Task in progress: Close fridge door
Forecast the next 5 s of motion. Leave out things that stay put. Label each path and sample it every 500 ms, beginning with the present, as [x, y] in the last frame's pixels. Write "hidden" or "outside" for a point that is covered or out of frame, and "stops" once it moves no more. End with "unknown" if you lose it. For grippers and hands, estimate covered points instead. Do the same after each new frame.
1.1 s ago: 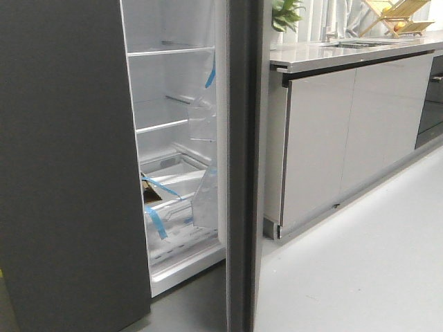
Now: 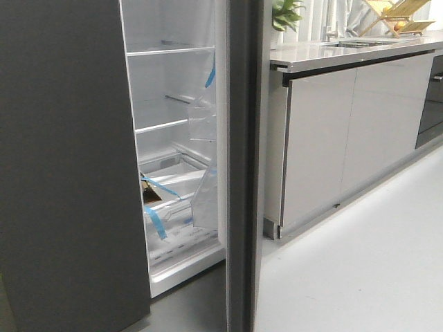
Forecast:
dark grey fridge door: [239, 159] [237, 159] [234, 163] [242, 165] [244, 165] [249, 165] [254, 166] stops

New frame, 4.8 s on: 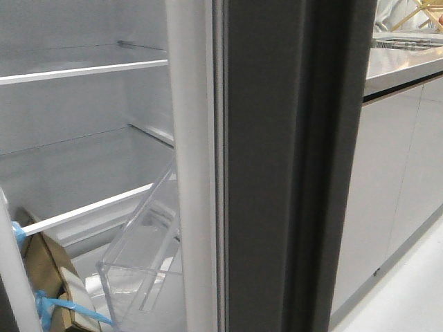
dark grey fridge door: [255, 166] [255, 166] [255, 166] [255, 166] [255, 166] [224, 166] [189, 163] [162, 159] [155, 160] [148, 160] [148, 160]

